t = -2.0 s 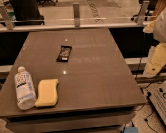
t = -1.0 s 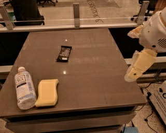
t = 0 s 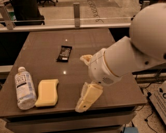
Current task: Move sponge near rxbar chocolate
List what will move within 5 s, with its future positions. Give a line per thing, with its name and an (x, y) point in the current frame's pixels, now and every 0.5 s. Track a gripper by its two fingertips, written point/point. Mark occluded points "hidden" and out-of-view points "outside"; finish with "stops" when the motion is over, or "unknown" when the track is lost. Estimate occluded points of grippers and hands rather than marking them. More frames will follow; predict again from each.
yellow sponge: (47, 93) (47, 93) (47, 93) (47, 93) (47, 93) (47, 93) (48, 93) (61, 81) (77, 70) (87, 63) (88, 62)
robot gripper: (78, 110)/(81, 58) (69, 110)/(75, 62) (61, 110)/(70, 65) (54, 110)/(65, 69) (50, 111)/(61, 73) (47, 109)/(58, 78) (48, 104)/(56, 83) (63, 92)/(68, 77) (79, 80)/(84, 67) (90, 72)/(94, 60) (90, 71)/(95, 59)

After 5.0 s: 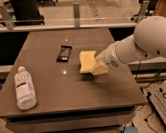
yellow sponge: (88, 62) (91, 56) (93, 51) (86, 49) (81, 49) (79, 49) (77, 50) stops
robot gripper: (90, 71)/(95, 59) (93, 65)/(98, 54) (94, 59)/(99, 49) (88, 56)/(92, 47) (84, 55)/(87, 47) (81, 55)/(85, 47) (80, 56)/(83, 48) (79, 56)/(82, 47) (79, 55)/(82, 47) (79, 61)/(87, 41) (86, 61)/(95, 37)

